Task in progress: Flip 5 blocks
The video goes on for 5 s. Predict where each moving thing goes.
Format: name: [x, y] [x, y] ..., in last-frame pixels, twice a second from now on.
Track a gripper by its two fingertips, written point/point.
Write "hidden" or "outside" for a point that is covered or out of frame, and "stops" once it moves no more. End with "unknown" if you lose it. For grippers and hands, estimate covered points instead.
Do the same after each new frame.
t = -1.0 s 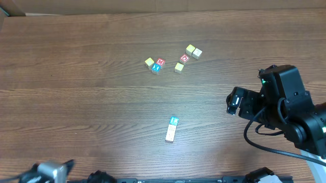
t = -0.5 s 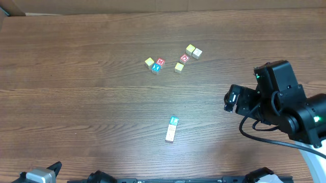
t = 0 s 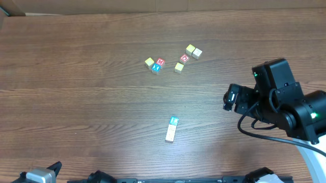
robot's left gripper: [62, 162]/[95, 173] [62, 162]/[96, 173] [62, 162]/[96, 173] [62, 162]/[96, 173] [62, 162]/[96, 173] [62, 162]/[96, 173] [62, 162]/[96, 173] [62, 154]/[96, 163] [63, 119]/[98, 118] [85, 106]/[114, 108] [93, 103]/[120, 105]
robot's right gripper: [225, 98]/[255, 107] [244, 97]/[273, 106] [248, 99]/[278, 93] [228, 103]/[253, 96] [226, 107]/[251, 102] stops

